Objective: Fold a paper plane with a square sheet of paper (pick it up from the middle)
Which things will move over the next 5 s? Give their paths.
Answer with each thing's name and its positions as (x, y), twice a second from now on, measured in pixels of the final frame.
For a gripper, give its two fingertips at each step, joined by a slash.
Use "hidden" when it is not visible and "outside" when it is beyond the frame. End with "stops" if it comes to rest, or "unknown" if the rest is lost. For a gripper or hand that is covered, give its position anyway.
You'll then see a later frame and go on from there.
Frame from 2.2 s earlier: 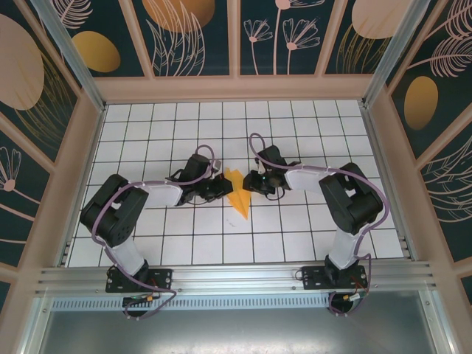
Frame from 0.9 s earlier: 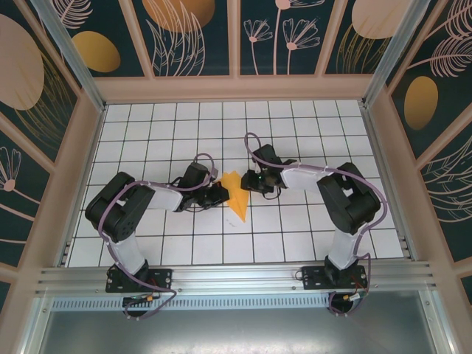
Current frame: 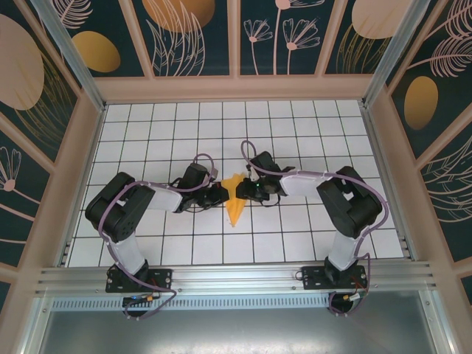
orange paper: (235, 196) (237, 199) (237, 199) (237, 198) (261, 188) (257, 192) (244, 197) (242, 197) (242, 195) (244, 194) (246, 194)
robot's left gripper: (230, 198)/(230, 198) (230, 199)/(230, 199) (230, 200)/(231, 200) (230, 198)/(231, 197) (213, 179)/(216, 177) (184, 177)/(187, 175) (191, 181)/(194, 178) (201, 186)/(204, 183) (219, 192)/(222, 190) (221, 190)/(224, 188) (224, 187)/(227, 185)
robot's right gripper: (238, 196)/(245, 197) (238, 199)/(244, 202) (236, 194)/(241, 197) (240, 195)/(240, 195) (267, 165)/(268, 165) (251, 192)/(254, 191) (232, 192)/(243, 188) (238, 201)/(247, 197) (248, 198)/(254, 197) (243, 194)/(249, 193) (251, 199)/(256, 199)

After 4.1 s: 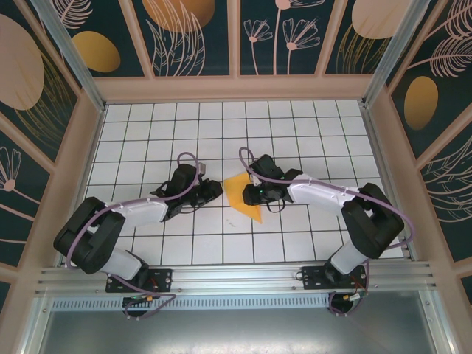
orange paper: (242, 194) (244, 194) (247, 194) (249, 194) (249, 195) (249, 195) (248, 195) (248, 194) (251, 193) stops
robot's left gripper: (220, 191)/(223, 190) (221, 189)/(224, 187) (225, 188)/(228, 186) (230, 191)/(234, 188) (237, 199)/(242, 194) (237, 201)/(244, 195) (235, 207)/(243, 199) (242, 205)/(246, 201) (247, 200)/(247, 200) (248, 198)/(249, 198) (250, 197)/(250, 197)
robot's right gripper: (247, 199)/(252, 198) (241, 196)/(247, 195) (254, 200)/(259, 200) (260, 201)/(265, 201) (261, 201)/(265, 201) (261, 201)/(265, 201) (261, 201)/(265, 201) (261, 201)/(265, 201) (261, 195)/(268, 196) (252, 201)/(261, 198) (254, 209)/(264, 202)

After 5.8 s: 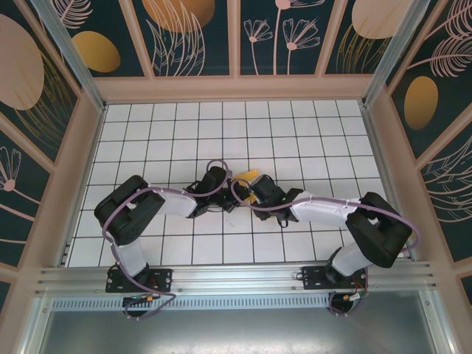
robot's left gripper: (250, 196)/(251, 196) (241, 195)/(247, 188) (231, 188)/(239, 181) (236, 192)/(244, 185) (244, 186)/(246, 184) (243, 186)/(244, 185) (243, 186)/(244, 185) (242, 187)/(244, 185) (240, 188)/(245, 183) (227, 180)/(236, 172) (238, 187)/(243, 182)
robot's right gripper: (258, 207)/(264, 202) (254, 207)/(256, 205) (250, 204)/(252, 203) (250, 205)/(252, 205) (251, 202)/(256, 201) (246, 201)/(256, 195) (242, 205)/(253, 197) (243, 200)/(251, 194) (247, 198)/(247, 197) (246, 199)/(247, 199) (252, 198)/(253, 198)

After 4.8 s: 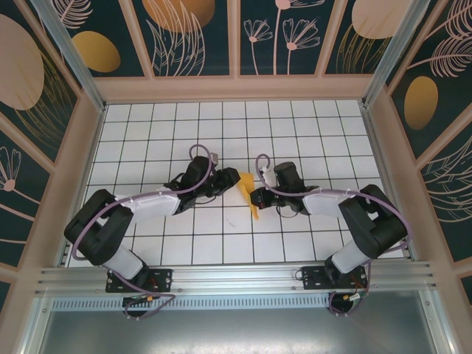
orange paper: (248, 191) (256, 190) (257, 193) (260, 194) (262, 196) (261, 195) (262, 191) (264, 190) (263, 191) (263, 191) (254, 194)
robot's left gripper: (232, 182)/(239, 177) (243, 185)/(249, 181) (244, 183)/(250, 179) (253, 183)/(259, 178) (251, 184)/(260, 179) (251, 184)/(258, 179) (252, 184)/(256, 182) (253, 184)/(255, 183) (253, 184)/(255, 183) (251, 183)/(255, 181) (237, 175)/(244, 170)
robot's right gripper: (249, 198)/(250, 198) (256, 198)/(257, 198) (258, 193)/(259, 193) (264, 201)/(265, 201) (263, 201)/(265, 201) (257, 202)/(260, 202) (254, 205)/(265, 203) (256, 210)/(268, 206) (264, 211)/(273, 208) (267, 210)/(268, 210) (256, 213)/(256, 213)

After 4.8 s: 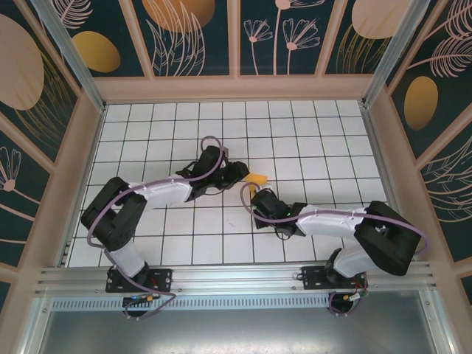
orange paper: (257, 193) (251, 194) (248, 194) stops
robot's left gripper: (241, 178)/(248, 172) (234, 176)/(241, 171) (233, 177)/(240, 172) (235, 181)/(241, 177) (240, 189)/(245, 187) (250, 195)/(255, 192) stops
robot's right gripper: (261, 212)/(262, 211) (252, 212)/(253, 212) (250, 210)/(251, 210) (250, 211)/(251, 211) (253, 210)/(253, 210) (253, 209)/(254, 209) (252, 208)/(255, 209) (255, 207)/(257, 208) (258, 206)/(260, 206) (255, 203)/(255, 204) (254, 206)/(254, 206)

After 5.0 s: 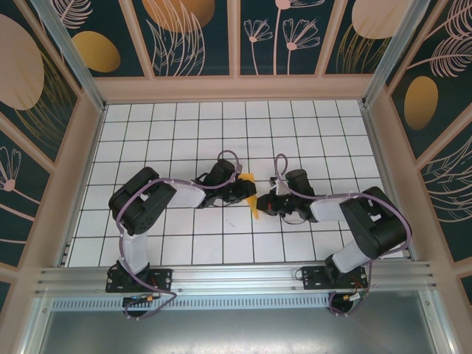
robot's left gripper: (251, 194)/(256, 192) (251, 194)/(256, 192) (251, 194)/(257, 192) (251, 194)/(257, 192) (252, 194)/(257, 192) (252, 195)/(257, 192) (253, 197)/(258, 194) (254, 196)/(259, 194) (249, 188)/(255, 186) (248, 185)/(253, 183) (249, 177)/(253, 176)
robot's right gripper: (254, 206)/(254, 206) (254, 211)/(255, 211) (255, 212)/(255, 212) (253, 214)/(254, 214) (252, 210)/(252, 211) (253, 215)/(253, 215) (256, 218)/(256, 218) stops

